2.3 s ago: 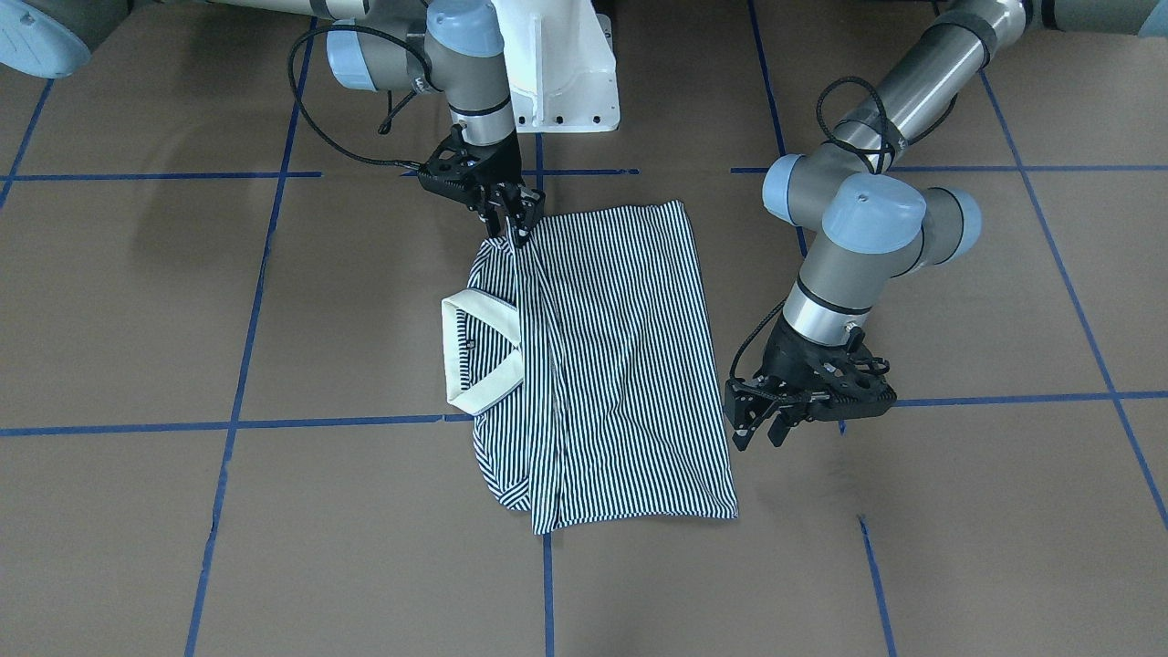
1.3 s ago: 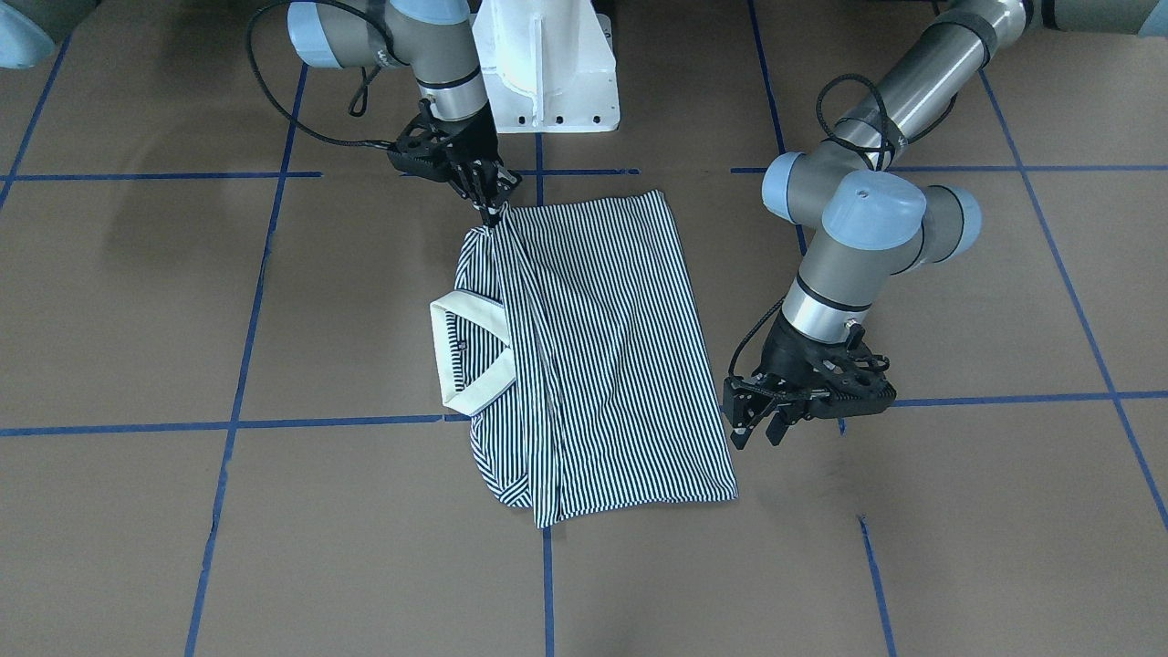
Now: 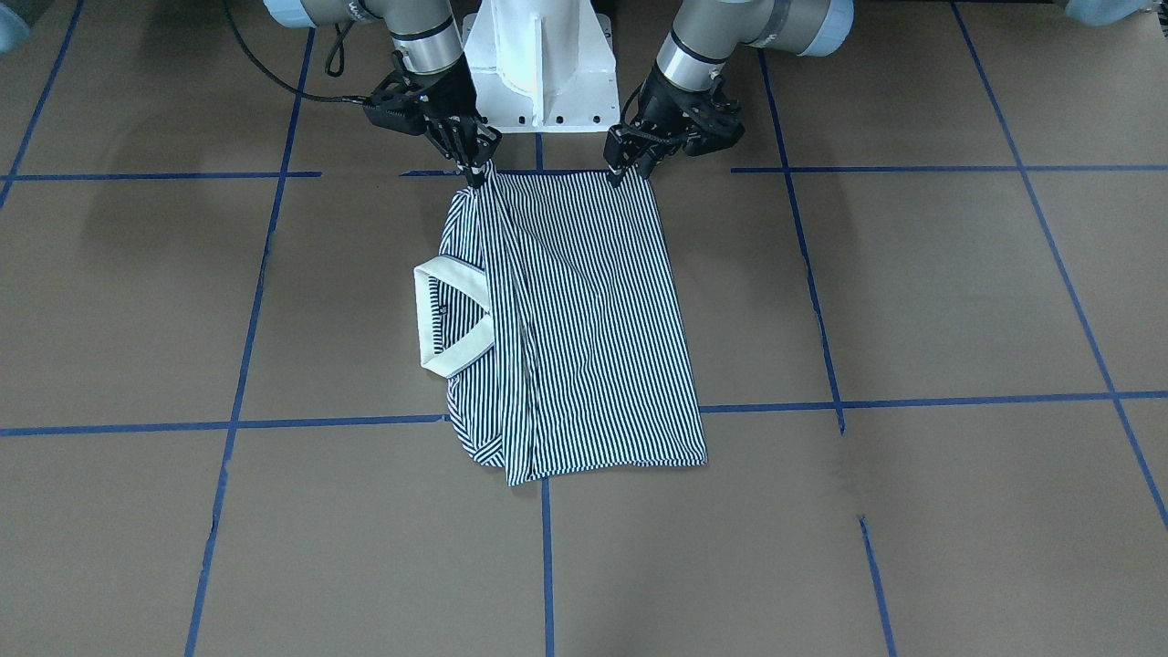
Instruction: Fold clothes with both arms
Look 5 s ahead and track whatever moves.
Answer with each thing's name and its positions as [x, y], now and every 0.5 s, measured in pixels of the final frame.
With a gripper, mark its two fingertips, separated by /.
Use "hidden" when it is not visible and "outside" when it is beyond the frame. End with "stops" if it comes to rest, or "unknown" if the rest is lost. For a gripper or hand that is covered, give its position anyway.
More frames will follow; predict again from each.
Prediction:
striped shirt with white collar: [568, 328] [568, 328] [568, 328] [568, 328] [563, 316] [558, 302] [553, 299] [547, 312] [546, 327] [546, 342] [546, 347]
robot's left gripper: [640, 180]/[612, 187] [648, 176]/[623, 185] [650, 178]/[630, 185] [650, 175]/[631, 182] [647, 175]/[633, 181] [638, 169]/[637, 170] [640, 119]/[639, 119] [654, 199]/[653, 199] [673, 329]/[672, 329] [716, 412]/[707, 415] [700, 400]/[678, 406]
robot's right gripper: [480, 186]/[479, 186] [481, 185]/[480, 185] [483, 184]/[483, 184] [484, 183]/[484, 183] [484, 183]/[483, 183] [480, 184]/[479, 184] [462, 136]/[461, 136] [456, 198]/[456, 197] [478, 338]/[477, 338] [510, 480]/[480, 461] [495, 486]/[440, 452]

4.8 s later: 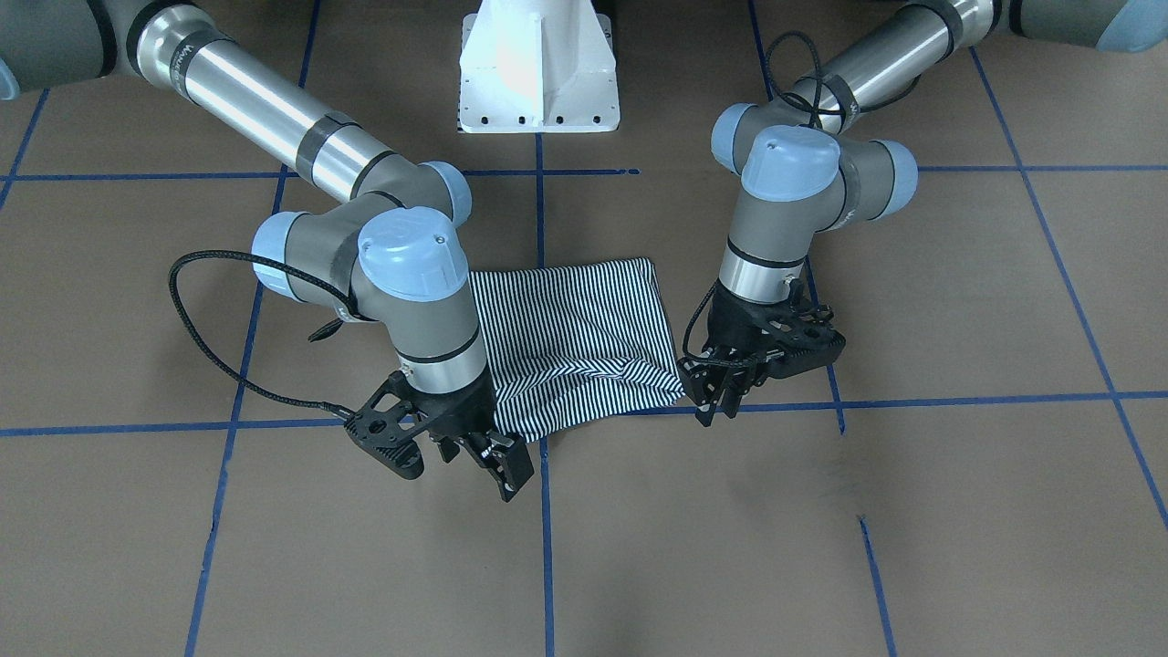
robot's left gripper: [724, 417]/[701, 424] [644, 361]/[642, 361] [605, 360]/[605, 360] [624, 426]/[623, 426] [682, 484]/[681, 484] [862, 482]/[862, 482] [1141, 458]/[1140, 457] outside outside outside outside/[1164, 258]
robot's right gripper: [509, 495]/[459, 463] [480, 470]/[424, 441] [482, 454]/[424, 429] [479, 450]/[421, 425] [461, 442]/[405, 418] [288, 458]/[226, 439] [30, 458]/outside outside outside stops

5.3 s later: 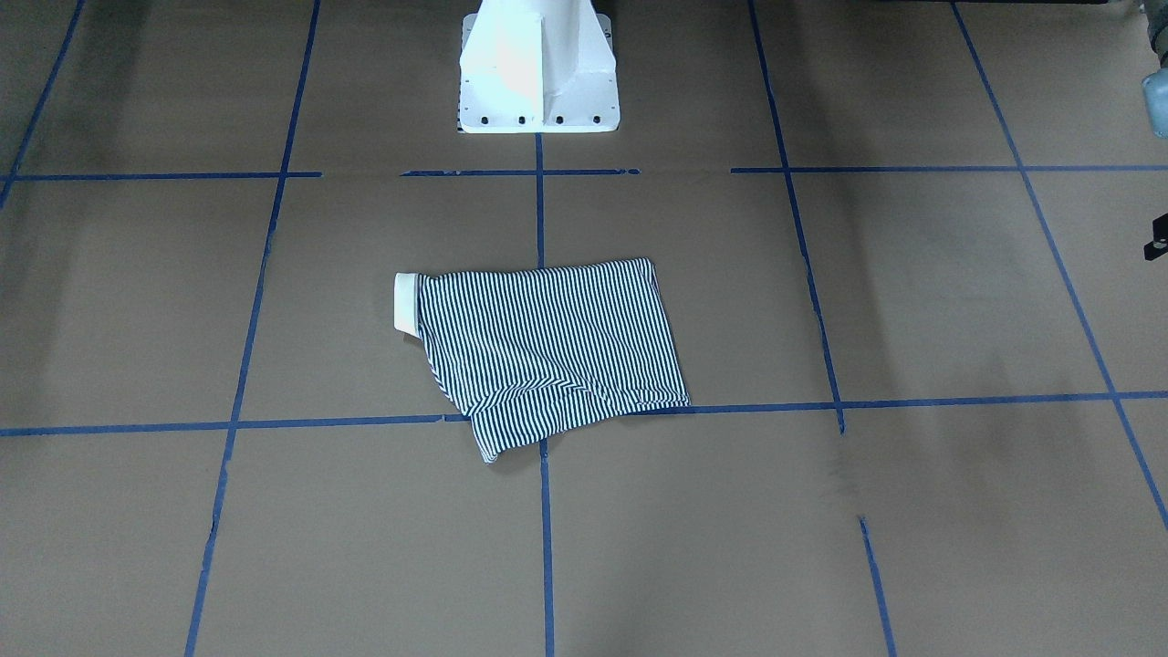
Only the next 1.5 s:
robot's left gripper: outside/[1151, 258] outside outside outside

